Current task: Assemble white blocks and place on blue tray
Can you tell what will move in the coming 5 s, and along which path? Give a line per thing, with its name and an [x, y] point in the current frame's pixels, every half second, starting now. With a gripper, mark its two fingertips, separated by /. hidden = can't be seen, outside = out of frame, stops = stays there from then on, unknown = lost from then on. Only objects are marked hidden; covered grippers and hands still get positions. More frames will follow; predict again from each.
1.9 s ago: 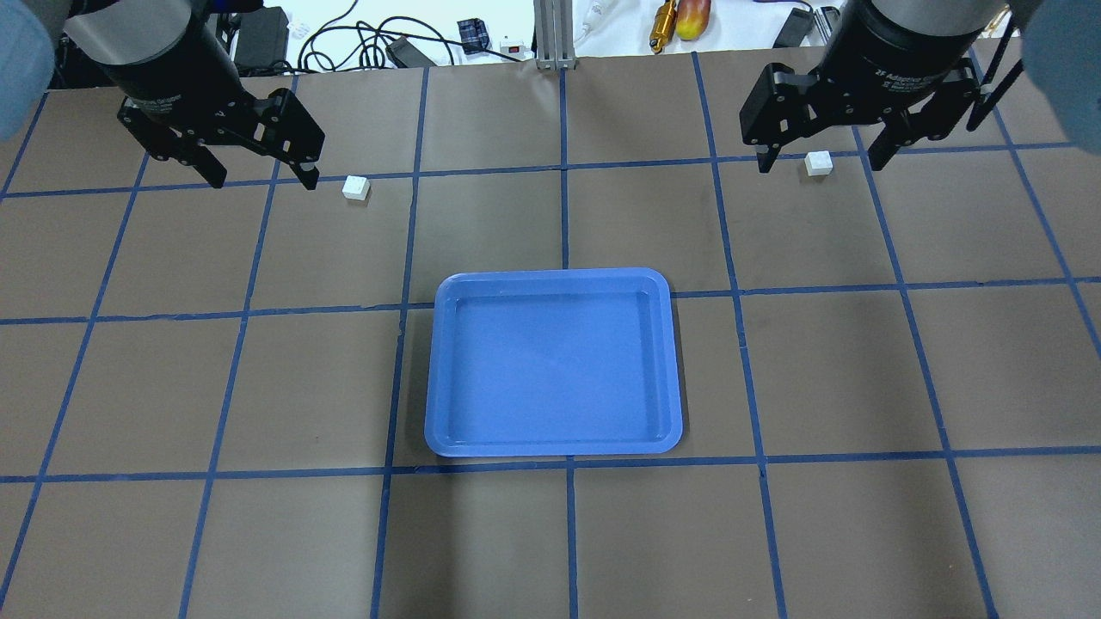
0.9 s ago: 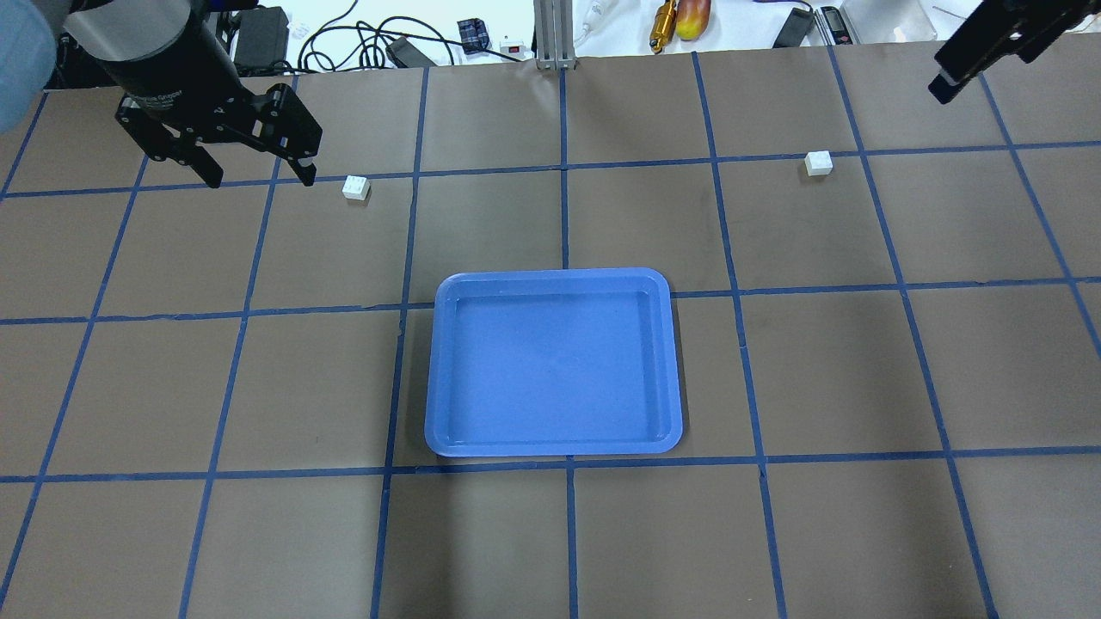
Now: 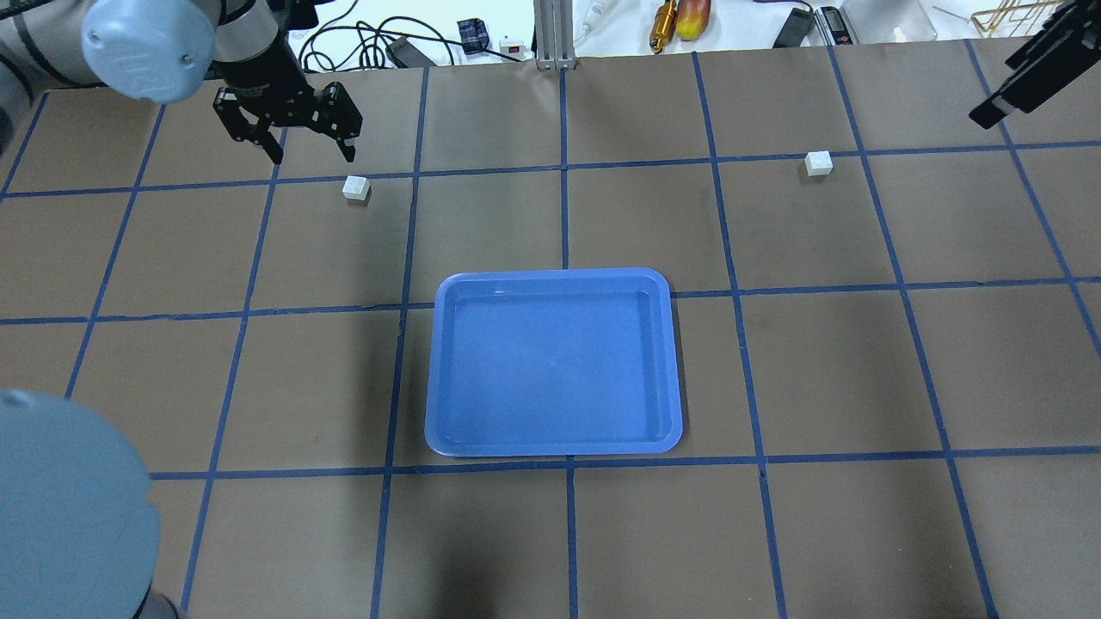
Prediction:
white block: [356, 187] [356, 187] [356, 187] [356, 187] [365, 187] [409, 211] [455, 255] [497, 303] [540, 350] [541, 359] [540, 365]
robot's left gripper: [305, 154]/[364, 153] [329, 171]/[381, 174] [334, 184]/[380, 189] [348, 192]/[369, 194] [353, 191]/[373, 193] [401, 216]/[424, 216] [471, 274]/[496, 273] [517, 329]/[540, 326] [532, 358]/[556, 355] [524, 372]/[558, 367] [509, 351]/[556, 344]
robot's right gripper: [961, 157]/[991, 110] [938, 218]/[960, 164] [932, 206]/[942, 154] [922, 171]/[910, 127] [885, 164]/[867, 121] [855, 172]/[840, 131] [841, 182]/[828, 142] [836, 182]/[824, 145] [833, 181]/[823, 144] [825, 178]/[818, 153] [822, 168]/[818, 152]

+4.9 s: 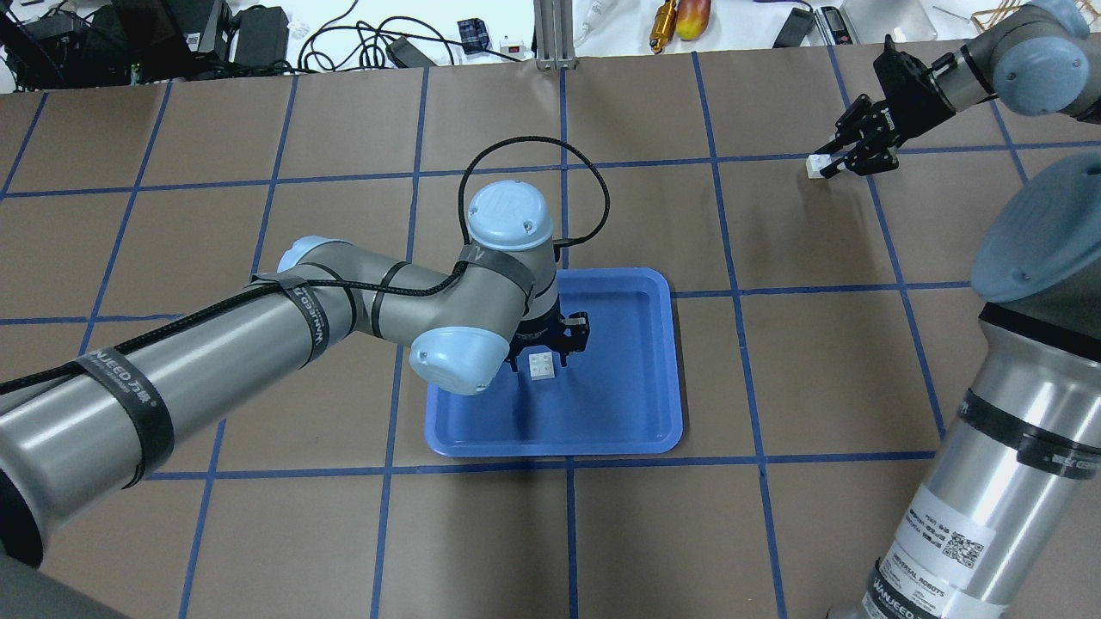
white block: [819, 165] [773, 192] [727, 218] [664, 295] [611, 356] [583, 367] [582, 358] [576, 358] [571, 360] [566, 364] [561, 366]
robot's left gripper: [515, 361]/[560, 356] [475, 322]/[530, 306] [474, 340]/[510, 328] [504, 351]/[504, 351] [511, 360]/[512, 360] [512, 364]/[513, 364] [514, 362]/[514, 362] [514, 361]/[514, 361] [516, 361]/[516, 361] stops
robot's right gripper: [823, 171]/[819, 155] [795, 163]/[789, 146] [734, 225]/[726, 207] [667, 315]/[659, 294] [599, 383]/[593, 360] [586, 379]/[582, 356] [582, 368]/[581, 345] [577, 369]/[577, 347] [571, 372]/[571, 349] [566, 376]/[565, 353] [560, 377]/[560, 354]

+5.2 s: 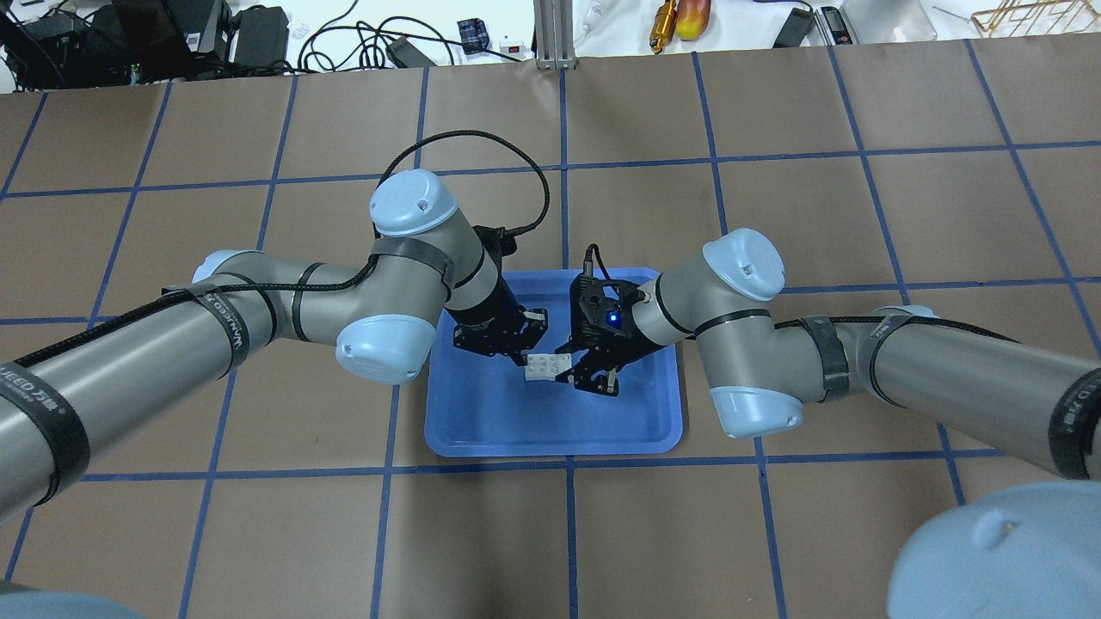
robot's left gripper: [524, 361]/[524, 361] [524, 361]/[524, 361] [524, 361]/[524, 361] [523, 360]/[524, 360] [520, 359]/[521, 359] [516, 362]/[516, 362] [518, 364]/[518, 364] [521, 364]/[521, 364] [521, 355]/[522, 355] [474, 267]/[475, 267] [331, 181]/[352, 179]
robot's right gripper: [560, 377]/[559, 354] [563, 386]/[563, 346] [569, 384]/[571, 326] [590, 365]/[598, 307] [639, 315]/[654, 259] [697, 243]/[734, 190] [735, 201]/[804, 156] [733, 162]/[827, 141] [736, 134]/[834, 126] [743, 155]/[838, 148] [749, 150]/[843, 143]

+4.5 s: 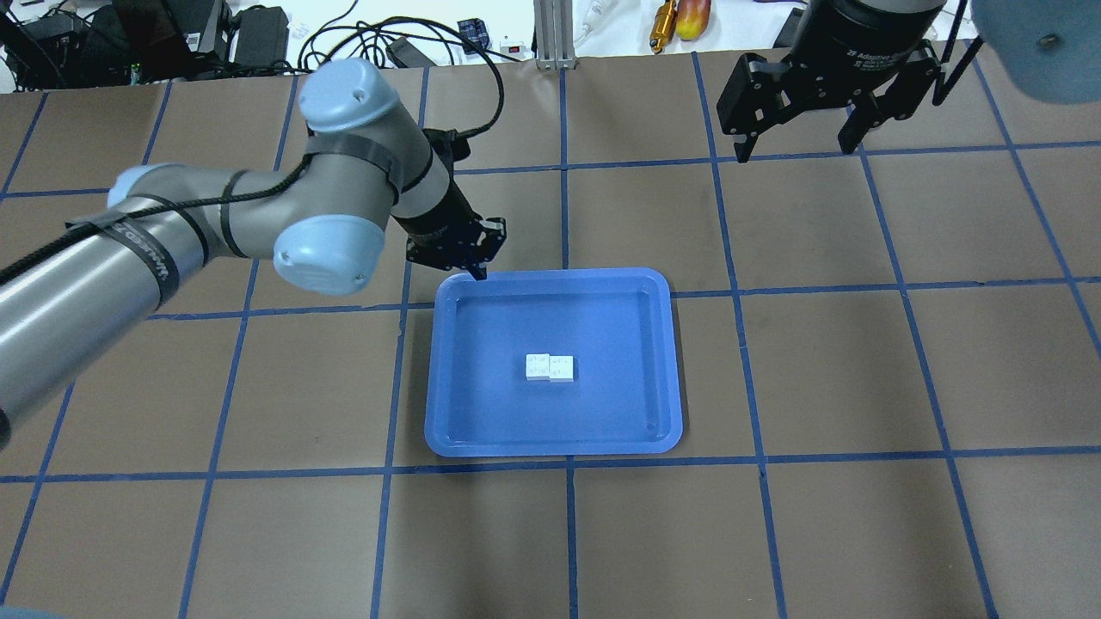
robot's left gripper: [483, 277]/[484, 277] [342, 185]/[360, 184] [236, 138]/[320, 134] [222, 147]/[313, 142] [220, 153]/[311, 148] [216, 153]/[308, 149] [213, 153]/[306, 149] [220, 153]/[311, 147] stops
robot's right gripper: [743, 154]/[838, 147] [747, 152]/[842, 144] [754, 136]/[853, 133] stops

